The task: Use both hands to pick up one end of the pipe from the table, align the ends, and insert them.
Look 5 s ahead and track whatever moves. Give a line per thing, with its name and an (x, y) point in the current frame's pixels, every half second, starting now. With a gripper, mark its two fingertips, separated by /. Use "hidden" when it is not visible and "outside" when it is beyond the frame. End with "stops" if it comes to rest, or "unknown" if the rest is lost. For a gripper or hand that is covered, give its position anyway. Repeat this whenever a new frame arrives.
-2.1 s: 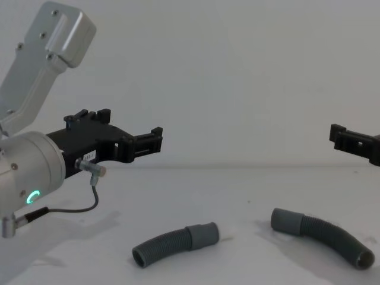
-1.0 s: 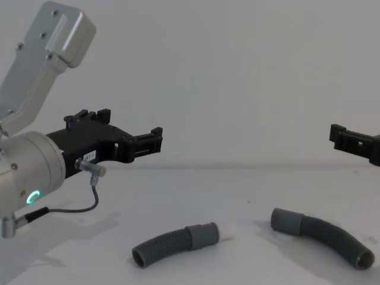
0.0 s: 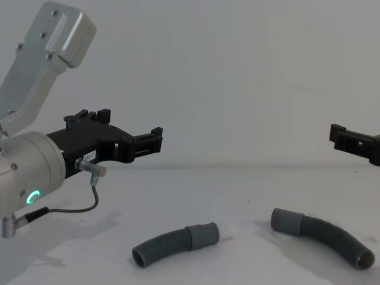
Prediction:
left gripper: (158, 137)/(105, 117) (164, 135)/(112, 115) (178, 143)/(130, 123) (193, 167)/(147, 147) (203, 191)/(157, 171) (206, 209)/(163, 186) (206, 221)/(166, 195) (202, 234)/(163, 206) (195, 248)/(159, 216) (193, 254)/(156, 221) (190, 254)/(156, 223)
right gripper: (335, 134)/(379, 125) (326, 136)/(374, 128) (314, 149)/(363, 140) (314, 168)/(359, 161) (318, 186)/(361, 180) (317, 195)/(357, 189) (312, 201)/(349, 189) (309, 213)/(345, 200) (307, 221)/(342, 207) (306, 229)/(341, 214) (307, 235)/(338, 220)

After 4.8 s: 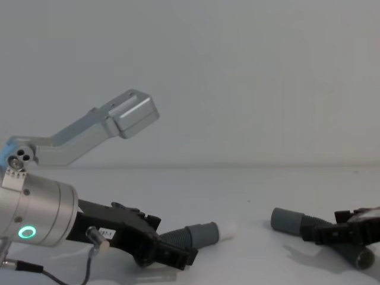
gray hose with white connector: (183, 242) (183, 242) (183, 242) (182, 241) (186, 231) (192, 211) (187, 200) (183, 197) stops
gray hose with plain cuff: (324, 233) (324, 233) (320, 235) (321, 236) (322, 228) (336, 201) (344, 194) (328, 203) (319, 203) (316, 200) (310, 196)
left gripper: (192, 256)/(155, 223) (187, 252)/(159, 224) (179, 244)/(165, 229) (178, 243)/(166, 230) (180, 235)/(168, 222) (183, 215)/(172, 200) (175, 205)/(167, 187) (170, 202)/(164, 183) (168, 200)/(163, 182) stops
right gripper: (306, 233)/(340, 218) (308, 236)/(335, 223) (316, 235)/(328, 226) (316, 235)/(327, 226) (319, 227)/(328, 218) (334, 201)/(343, 191) (345, 196)/(351, 183) (328, 203)/(331, 188) (316, 204)/(319, 188) (313, 202)/(315, 186) (305, 197)/(308, 182)

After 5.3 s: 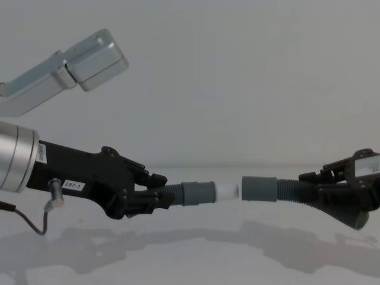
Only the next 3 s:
gray hose with plain cuff: (306, 194) (302, 193) (299, 195) (301, 195) (298, 194) (293, 193) (291, 193)
right gripper: (300, 195)/(303, 180) (296, 194)/(298, 179) (294, 195)/(296, 180) (295, 195)/(297, 181) (292, 195)/(295, 180) (288, 193)/(290, 179) (285, 193)/(288, 178)

